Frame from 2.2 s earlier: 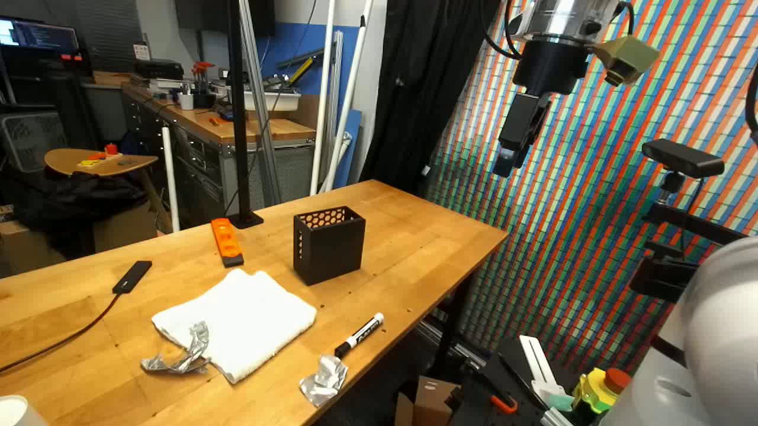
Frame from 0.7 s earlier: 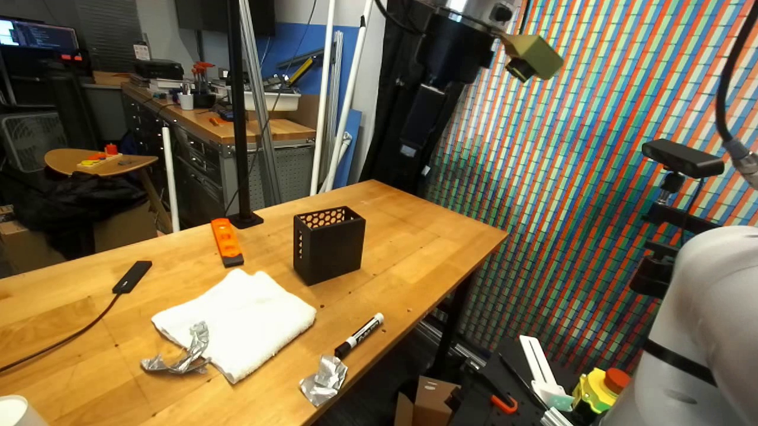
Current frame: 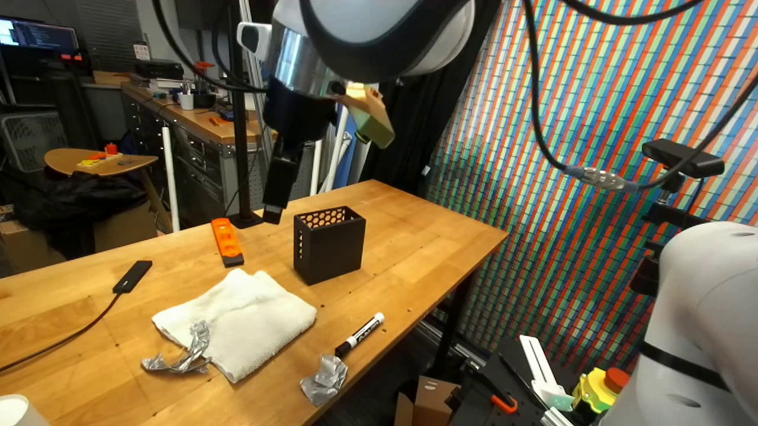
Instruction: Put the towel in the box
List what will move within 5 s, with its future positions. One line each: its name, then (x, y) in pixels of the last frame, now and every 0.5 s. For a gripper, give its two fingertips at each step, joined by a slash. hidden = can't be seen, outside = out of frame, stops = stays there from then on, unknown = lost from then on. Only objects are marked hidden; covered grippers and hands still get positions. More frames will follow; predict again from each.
white towel: (236, 322) (236, 322) (236, 322) (236, 323) (233, 330) (239, 304) (248, 271) (258, 240) (290, 214) (322, 187) (330, 202)
crumpled silver tape strip: (182, 353) (182, 353) (182, 353) (182, 353) (178, 362) (188, 357) (199, 351) (210, 344) stops
gripper: (281, 181)/(273, 217) (262, 234)/(261, 268) (261, 269)/(262, 301) (255, 305)/(264, 337) (251, 319)/(264, 351) (262, 332)/(268, 348) (271, 315)/(272, 318) (274, 240)/(274, 240) (312, 172)/(311, 172) (330, 180)/(329, 180) (328, 204)/(327, 205)

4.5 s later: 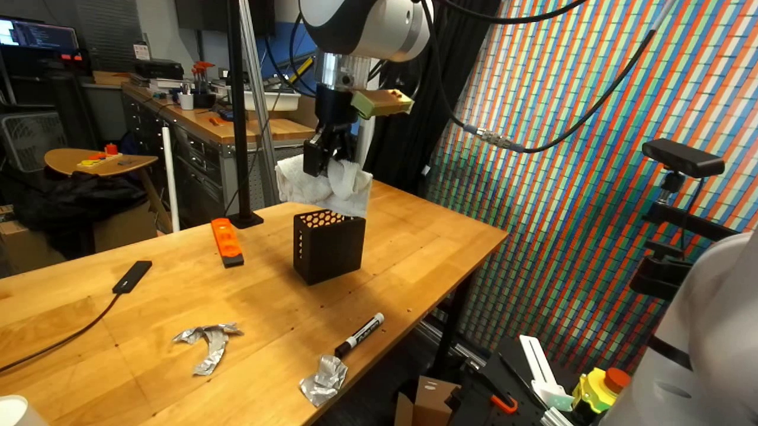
white towel: (324, 186) (331, 203) (334, 213) (331, 217) (329, 218) (345, 220) (360, 221) stops
black perforated box: (329, 245) (329, 245) (329, 245) (329, 245) (330, 246) (347, 248) (361, 250) stops
gripper: (329, 183)/(329, 183) (328, 205)/(328, 205) (341, 221)/(340, 221) (332, 228)/(331, 229) (332, 233)/(330, 233) (348, 239)/(339, 243) (385, 217)/(366, 226) (388, 188)/(367, 199) (379, 191)/(371, 197) (373, 201)/(373, 202) (368, 223)/(368, 223)

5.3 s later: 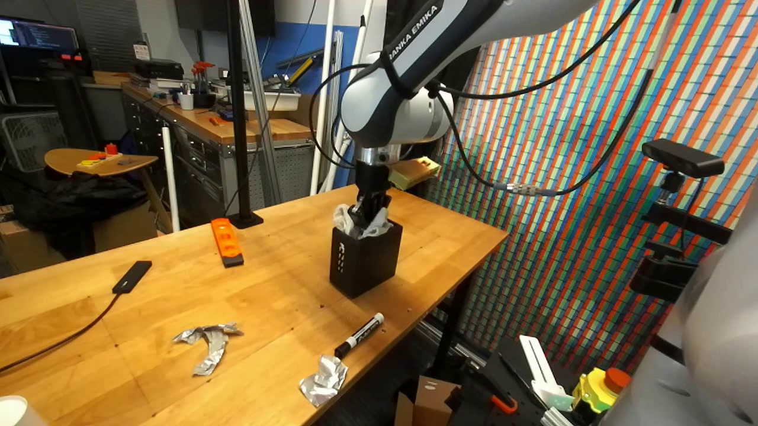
gripper: (368, 240)/(368, 240) (370, 264)/(370, 264) (370, 256)/(370, 256) (366, 207)/(366, 207) (352, 196)/(352, 196) (349, 220)/(349, 220) (359, 222)/(359, 222) (361, 222)/(360, 222) (353, 212)/(353, 213) (347, 201)/(347, 202) (349, 211)/(349, 211)

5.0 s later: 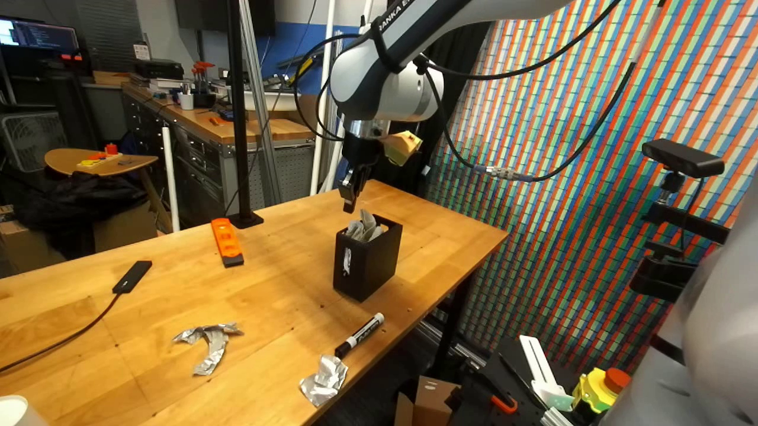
gripper: (349, 211)/(349, 211) (361, 212)/(360, 212) (374, 213)/(374, 213) (385, 230)/(385, 230) (385, 235)/(385, 235) (376, 228)/(375, 228) (371, 230)/(371, 230) (371, 244)/(370, 245) (368, 258)/(367, 258) (366, 263)/(366, 263) (368, 246)/(367, 246)

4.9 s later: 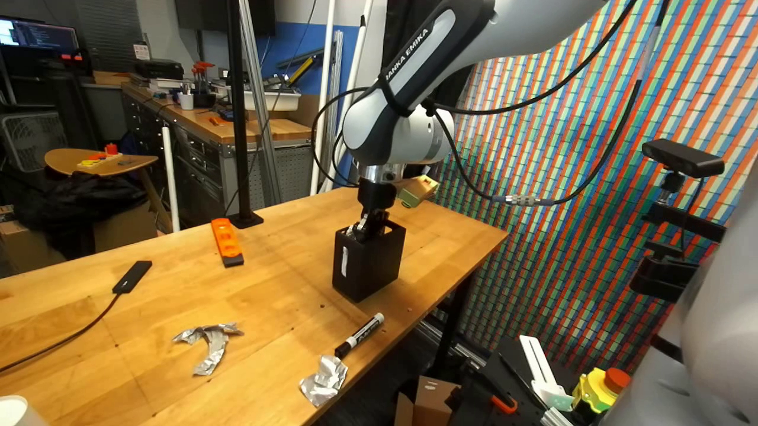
gripper: (368, 256)/(367, 256) (363, 221)/(363, 221) (354, 210)/(354, 210) (355, 211)/(355, 211) (358, 219)/(357, 219) (358, 219)/(358, 219) (366, 220)/(366, 220) (374, 233)/(374, 233) (375, 241)/(375, 241) (373, 262)/(373, 262) (371, 252)/(371, 252)

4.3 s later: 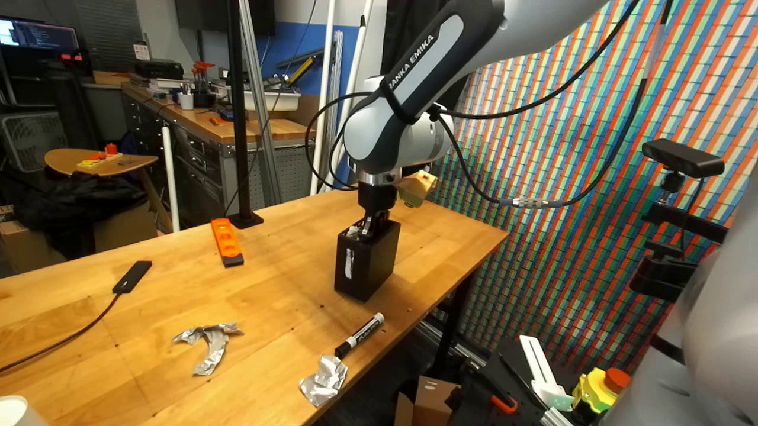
gripper: (373, 257)/(373, 258) (372, 260)/(372, 260) (370, 225)/(370, 225) (363, 214)/(363, 214) (357, 223)/(357, 223) (357, 225)/(357, 226) (360, 236)/(360, 236) (365, 255)/(365, 255) (366, 259)/(366, 260) (373, 248)/(373, 248) (375, 216)/(375, 217)

